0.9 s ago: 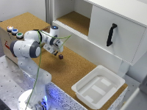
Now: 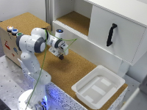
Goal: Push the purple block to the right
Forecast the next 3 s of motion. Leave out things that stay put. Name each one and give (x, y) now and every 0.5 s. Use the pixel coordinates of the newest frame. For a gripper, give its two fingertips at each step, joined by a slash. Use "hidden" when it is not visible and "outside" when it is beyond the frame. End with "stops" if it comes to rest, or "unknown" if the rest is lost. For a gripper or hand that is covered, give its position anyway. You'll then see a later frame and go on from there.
purple block: (61, 57) (65, 59) (67, 62) (70, 64) (71, 65) stops
gripper: (61, 53)/(61, 53) (64, 55)/(64, 55) (67, 58)/(67, 58) (70, 60)/(70, 60) stops

